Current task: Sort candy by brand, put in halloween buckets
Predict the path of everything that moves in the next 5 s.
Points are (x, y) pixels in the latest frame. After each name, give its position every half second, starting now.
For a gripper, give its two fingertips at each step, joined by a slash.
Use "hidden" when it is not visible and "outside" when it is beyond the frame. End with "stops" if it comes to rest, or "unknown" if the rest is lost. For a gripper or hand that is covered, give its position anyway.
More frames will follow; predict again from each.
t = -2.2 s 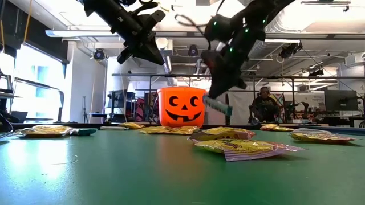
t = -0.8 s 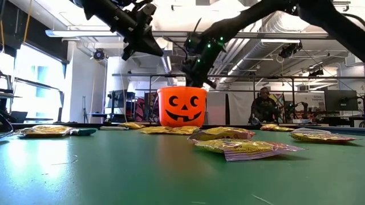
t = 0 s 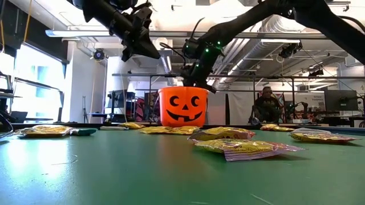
Hershey's candy bar: (113, 128) (113, 128) (113, 128) (113, 128) (113, 128) (113, 128) (114, 126) (115, 120) (123, 92) (135, 65) (152, 55)
robot's left gripper: (159, 57)/(159, 57) (146, 69)/(146, 69) (124, 83)/(124, 83) (104, 103)/(104, 103) (102, 125)/(103, 127) (100, 130)/(101, 132) (99, 132)/(99, 132) (103, 121)/(103, 121) (110, 97)/(110, 97) (124, 64)/(124, 64) (143, 57)/(143, 57)
robot's right gripper: (183, 101)/(187, 102) (178, 67)/(178, 67) (172, 58)/(172, 58) (209, 35)/(209, 35) (219, 30)/(219, 30) stops

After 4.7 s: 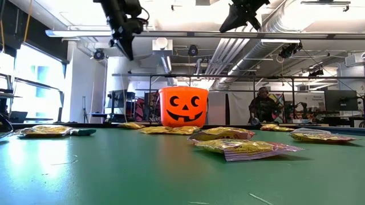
Hershey's candy bar: (140, 56) (160, 54) hidden hidden hidden hidden hidden hidden hidden hidden hidden
Hershey's candy bar: (312, 132) (312, 132) (312, 132) (312, 132) (312, 132) (312, 132) (312, 132) (312, 132) (312, 132) (311, 132) (278, 115)
robot's left gripper: (131, 60)/(131, 60) (151, 58)/(151, 58) (171, 71)/(171, 71) (179, 94)/(179, 94) (179, 99)/(180, 98) (186, 87)/(186, 86) (189, 62)/(189, 62) (174, 52)/(174, 52) (163, 66)/(163, 66) stops
robot's right gripper: (220, 31)/(220, 31) (220, 31)/(220, 31) (221, 33)/(221, 33) (218, 41)/(218, 41) (218, 49)/(218, 49) (230, 57)/(230, 57) (261, 81)/(261, 81) (291, 113)/(299, 115) (299, 129)/(305, 130) (302, 132)/(303, 132) (274, 115)/(274, 115)

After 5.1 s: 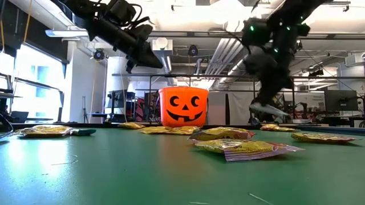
Hershey's candy bar: (269, 110) (214, 71) (186, 73) hidden hidden hidden hidden hidden hidden hidden hidden
robot's left gripper: (163, 66)/(163, 66) (165, 54)/(165, 54) (164, 52)/(164, 52) (163, 52)/(163, 52) (163, 52)/(163, 52) (163, 52)/(163, 52) (162, 49)/(162, 49) (144, 41)/(144, 41) (125, 44)/(125, 44) (112, 50)/(112, 50) (97, 66)/(97, 66)
robot's right gripper: (263, 107)/(263, 107) (214, 66)/(214, 66) (187, 67)/(187, 67) (184, 95)/(184, 95) (185, 101)/(185, 101) (185, 101)/(186, 101) (179, 94)/(183, 95) (175, 69)/(175, 69) (159, 62)/(159, 62) (190, 46)/(190, 46) (217, 41)/(217, 41)

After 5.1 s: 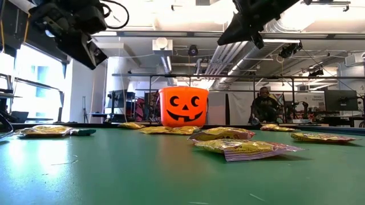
Hershey's candy bar: (82, 132) (82, 132) (82, 132) (82, 132) (84, 132) (106, 116) (139, 89) (162, 59) (168, 46) (169, 46) (171, 51)
robot's left gripper: (94, 68)/(94, 68) (92, 95)/(90, 93) (74, 125)/(78, 123) (62, 136)/(67, 134) (72, 135)/(72, 135) (100, 114)/(100, 114) (132, 87)/(132, 87) (155, 59)/(155, 59) (160, 48)/(160, 48) stops
robot's right gripper: (218, 43)/(218, 43) (219, 46)/(219, 46) (219, 46)/(219, 46) (220, 48)/(220, 48) (221, 49)/(221, 49) (222, 50)/(222, 50) (208, 46)/(210, 49) (178, 37)/(184, 50) (164, 37)/(170, 49) (169, 45)/(170, 47) (172, 49)/(172, 50)

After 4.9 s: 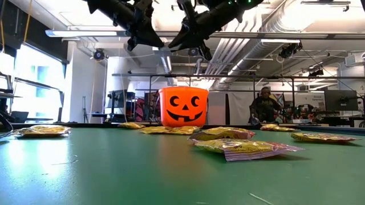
Hershey's candy bar: (169, 46) (179, 72) (184, 87) (182, 87) hidden hidden hidden hidden hidden hidden hidden
robot's left gripper: (162, 47)/(162, 47) (165, 42)/(168, 38) (167, 41)/(169, 36) (167, 40)/(170, 36) (168, 40)/(170, 35) (167, 41)/(169, 37) (166, 42)/(167, 40) stops
robot's right gripper: (170, 48)/(170, 48) (186, 73)/(187, 73) (190, 86)/(190, 86) (185, 92)/(186, 92) (185, 101)/(187, 101) (183, 91)/(188, 92) (186, 72)/(186, 72) (179, 78)/(179, 78) (195, 69)/(195, 69) (204, 67)/(204, 67) (206, 74)/(206, 74)

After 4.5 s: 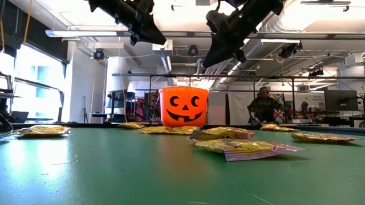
Hershey's candy bar: hidden hidden hidden hidden hidden hidden (180, 116) (178, 91) (177, 72) (180, 78) hidden
robot's left gripper: (164, 43)/(165, 41) (164, 43)/(165, 42) (163, 45)/(164, 43) (161, 51)/(162, 50) (162, 51)/(163, 49) (163, 49)/(164, 48) (164, 48)/(165, 46) (155, 33)/(156, 31) (153, 29)/(153, 28) stops
robot's right gripper: (204, 67)/(204, 67) (206, 74)/(206, 74) (188, 95)/(191, 97) (192, 120)/(197, 118) (190, 131)/(196, 128) (195, 137)/(199, 137) (196, 133)/(196, 133) (192, 93)/(192, 93) (189, 72)/(189, 72) (191, 90)/(191, 90) (186, 101)/(186, 101)

